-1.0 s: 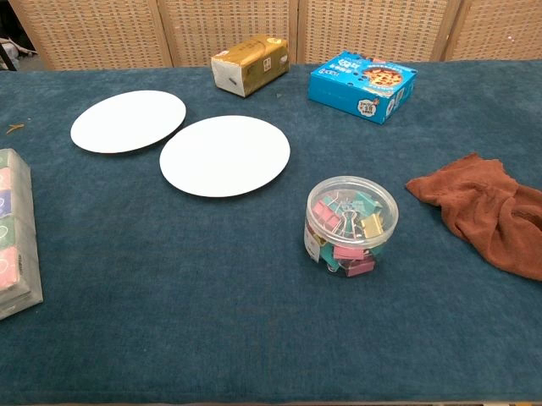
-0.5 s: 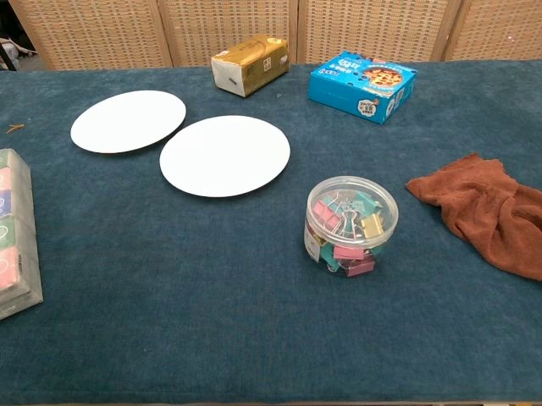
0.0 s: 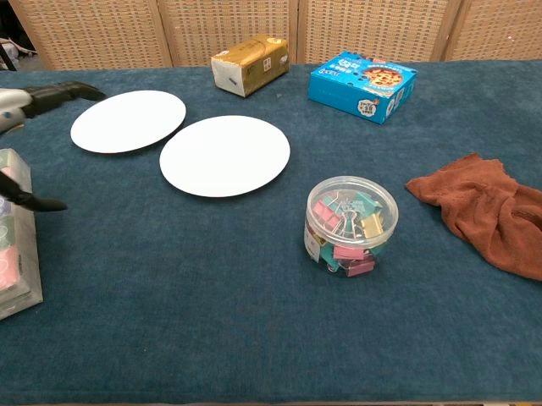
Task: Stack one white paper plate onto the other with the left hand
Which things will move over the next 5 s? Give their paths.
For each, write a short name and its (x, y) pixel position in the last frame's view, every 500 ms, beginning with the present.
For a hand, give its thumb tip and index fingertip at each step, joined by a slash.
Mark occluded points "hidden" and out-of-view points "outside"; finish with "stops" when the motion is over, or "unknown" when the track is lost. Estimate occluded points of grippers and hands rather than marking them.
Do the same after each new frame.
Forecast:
white paper plate: (224, 156) (224, 156) (224, 156) (225, 156) (224, 148) (220, 129) (164, 71) (110, 70) (116, 105) (117, 121) (121, 115)
left robot hand: (66, 206)/(105, 96) (148, 208)/(178, 149) (178, 201)/(196, 166) (190, 199)/(203, 174) (189, 175)/(196, 167) (182, 134)/(185, 128) (125, 56)/(127, 50) (73, 58)/(74, 52) (81, 109)/(83, 103) (81, 139)/(84, 133) (91, 138)/(99, 117)

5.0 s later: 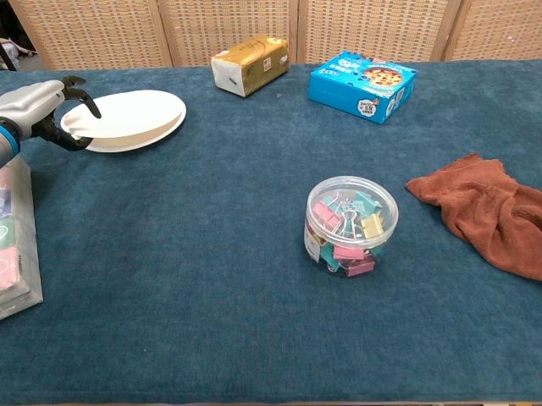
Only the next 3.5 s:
white paper plate: (121, 115) (115, 123) (113, 125) (114, 124) (119, 121) (124, 119) stops
left robot hand: (91, 138)/(99, 117) (79, 157)/(84, 89) (78, 160)/(84, 83) (99, 155)/(108, 77) (111, 156)/(120, 83) (119, 156)/(131, 85) (80, 123)/(87, 41) outside

